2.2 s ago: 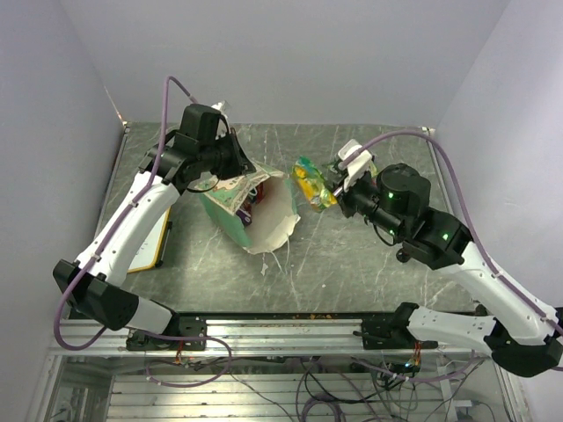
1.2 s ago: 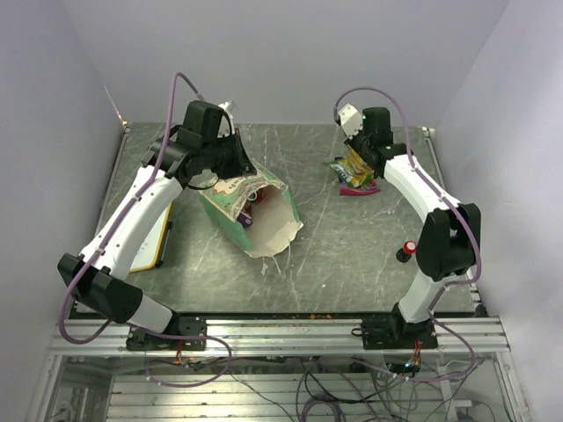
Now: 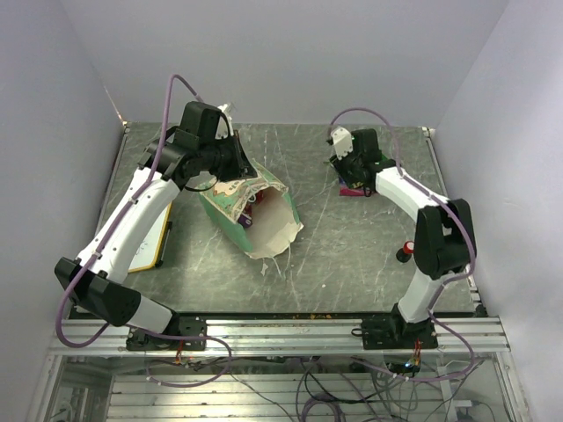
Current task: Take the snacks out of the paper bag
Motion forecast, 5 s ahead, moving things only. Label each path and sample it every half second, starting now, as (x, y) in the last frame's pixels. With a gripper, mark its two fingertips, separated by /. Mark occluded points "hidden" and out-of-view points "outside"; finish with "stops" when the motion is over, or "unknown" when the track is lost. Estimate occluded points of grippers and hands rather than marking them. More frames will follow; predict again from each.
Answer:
purple Fox's candy packet: (242, 211) (243, 215) (243, 215) (243, 215) hidden hidden (244, 219) (250, 221) (271, 216) hidden hidden
robot's left gripper: (257, 174)/(257, 174) (260, 185)/(260, 185) (254, 187)/(254, 187) (249, 192)/(249, 192) (248, 183)/(248, 183) (248, 193)/(248, 193) (244, 187)/(244, 187) (242, 180)/(242, 180) (243, 180)/(243, 180) (239, 171)/(239, 171) (238, 173)/(238, 173)
robot's right gripper: (344, 176)/(352, 169) (315, 200)/(325, 191) (275, 252)/(280, 238) (251, 234)/(258, 219) (238, 226)/(247, 210) (233, 213)/(236, 208) (246, 224)/(247, 222) (250, 225)/(250, 223) (269, 217)/(270, 216) (321, 165)/(322, 164) (354, 131)/(355, 130)

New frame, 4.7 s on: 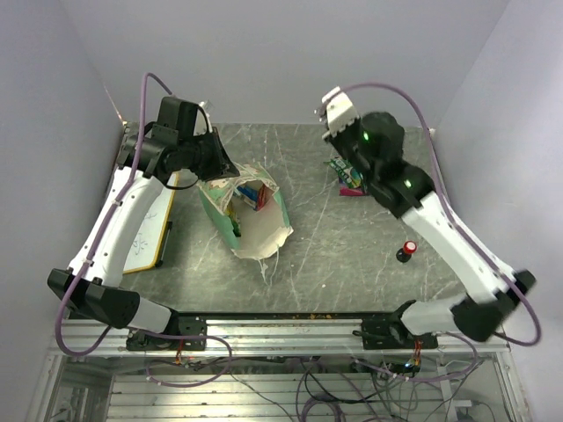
robot's left gripper: (238, 173)/(238, 173) (237, 170)/(237, 170) (237, 169)/(237, 169) (236, 169)/(236, 169) (237, 169)/(237, 169) (239, 174)/(239, 174) (242, 176)/(242, 176) (242, 189)/(242, 189) (240, 196)/(240, 196) (238, 195)/(238, 195) (236, 199)/(236, 199)
robot's right gripper: (339, 125)/(341, 124) (360, 137)/(361, 135) (359, 145)/(359, 144) (351, 158)/(351, 157) (347, 167)/(351, 162) (353, 178)/(362, 167) (335, 186)/(355, 168) (261, 258)/(270, 235) (245, 246)/(251, 233) (231, 231)/(241, 216) (227, 221)/(233, 213)

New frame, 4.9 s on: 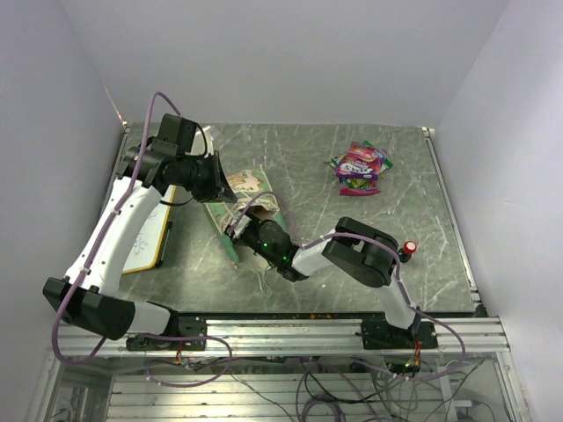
yellow-green Fox's candy packet: hidden hidden (248, 244) (286, 214) (332, 180) (347, 159) (361, 144) (365, 147) (363, 153) (364, 156) (363, 161)
robot's left gripper: (236, 199)/(236, 199) (236, 196)/(236, 196) (238, 193)/(238, 193) (237, 188)/(237, 188) (232, 197)/(232, 197) (231, 199)/(231, 199) (231, 197)/(231, 197) (229, 190)/(229, 190) stops
robot's right gripper: (226, 223)/(234, 212) (241, 228)/(242, 227) (250, 244)/(251, 242) (277, 231)/(278, 229) (334, 178)/(337, 177) (341, 165)/(343, 164) (369, 137)/(370, 135) (362, 141)/(363, 140) (356, 151)/(357, 150) (357, 162)/(357, 161) (355, 173)/(365, 158)

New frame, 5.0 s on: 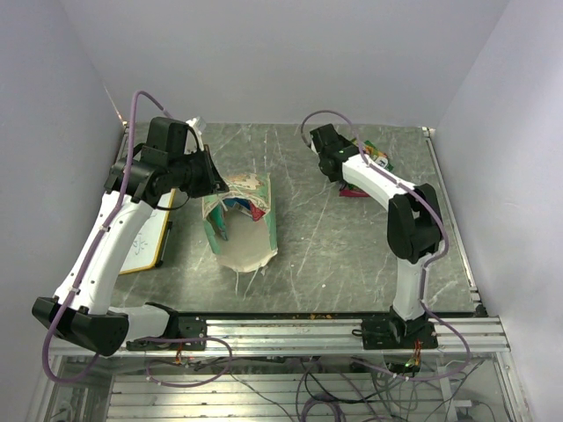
green patterned paper bag: (240, 222) (241, 225) (242, 227) (243, 228) (243, 228) (243, 228) (244, 227) (245, 225) (250, 228) (253, 229) (250, 225)
teal snack packet: (218, 218) (220, 222) (221, 225) (222, 226) (223, 226) (223, 226) (223, 226) hidden hidden (247, 225) (258, 229)
small blue snack packet: (238, 205) hidden hidden hidden hidden hidden hidden hidden hidden hidden (244, 219)
robot's left gripper: (228, 188)/(228, 188) (233, 197)/(233, 197) (240, 198)/(240, 198) (253, 200)/(253, 200) (257, 195)/(257, 195) (260, 202)/(260, 202) (262, 197)/(262, 197) (258, 200)/(258, 200) (255, 198)/(255, 198) (262, 187)/(262, 187) (257, 177)/(257, 177)
robot's right gripper: (354, 173)/(365, 158) (316, 209)/(333, 193) (304, 237)/(323, 222) (277, 266)/(283, 249) (237, 269)/(241, 259) (230, 251)/(236, 245) (224, 241)/(235, 232) (219, 223)/(234, 213) (230, 226)/(233, 223) (247, 234)/(250, 231) (268, 231)/(270, 227)

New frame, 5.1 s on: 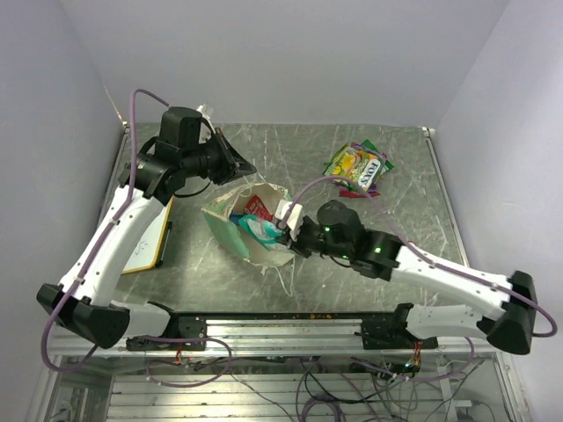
green patterned paper bag: (249, 223) (254, 211) (254, 214) (254, 215) (255, 219) (258, 229) (262, 235) (258, 234) (257, 233) (254, 232) (251, 224)
teal snack packet: (261, 231) (311, 175) (345, 159) (338, 201) (339, 228) (345, 232) stops
small red snack packet: (258, 210) (257, 212) (257, 213) (257, 213) (257, 213) (259, 217) (262, 222) (262, 222) (261, 222) hidden hidden
robot's left gripper: (255, 169)/(255, 169) (241, 160)/(241, 160) (239, 167)/(239, 167) (237, 172)/(237, 172) (243, 171)/(243, 171) (260, 197)/(260, 197) (257, 219)/(257, 219) (259, 212)/(259, 212) (261, 209)/(261, 209) (263, 202)/(263, 202) (266, 202)/(266, 202)
robot's right gripper: (277, 238)/(278, 233) (322, 187)/(325, 182) (343, 156)/(348, 155) (328, 205)/(331, 206) (352, 222)/(371, 229) (338, 207)/(357, 207) (287, 243)/(297, 222) (259, 259)/(266, 244) (251, 242)/(259, 232) (250, 232)/(258, 223) (245, 221)/(257, 210)

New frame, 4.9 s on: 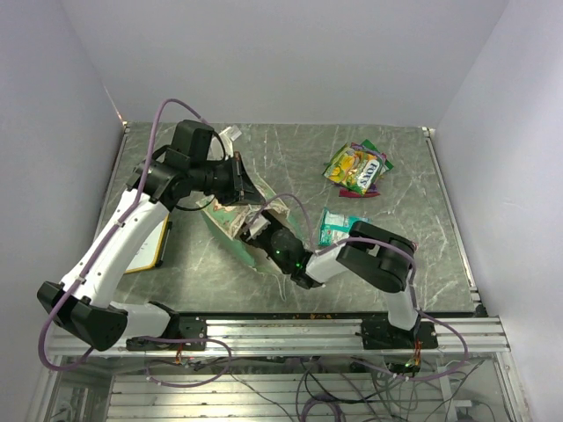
green patterned paper bag: (252, 225) (246, 220) (242, 215) (230, 215) (230, 215) (238, 215) (239, 218) (227, 220) (228, 209) (240, 217) (245, 219)
yellow-green Fox's candy packet: (355, 168) (355, 168) (355, 168) (354, 169) (353, 170) (353, 170) (353, 170) (352, 171) (341, 177) (305, 188) (293, 192)
small red snack packet: hidden hidden (252, 204) hidden (244, 212) (244, 213) hidden hidden hidden (245, 222) (247, 222)
robot's left gripper: (265, 201)/(265, 201) (264, 200)/(264, 200) (263, 194)/(263, 194) (263, 201)/(263, 201) (248, 200)/(248, 200) (239, 204)/(239, 204) (252, 202)/(252, 202) (261, 200)/(261, 200) (249, 208)/(249, 208) (238, 205)/(238, 205) (246, 194)/(246, 194)
robot's right gripper: (247, 223)/(258, 212) (247, 227)/(259, 215) (240, 223)/(254, 207) (241, 198)/(248, 192) (251, 200)/(252, 199) (253, 214)/(254, 213) (230, 222)/(237, 207) (222, 216)/(233, 198) (236, 193)/(237, 191) (244, 218)/(245, 217) (248, 221)/(249, 219)

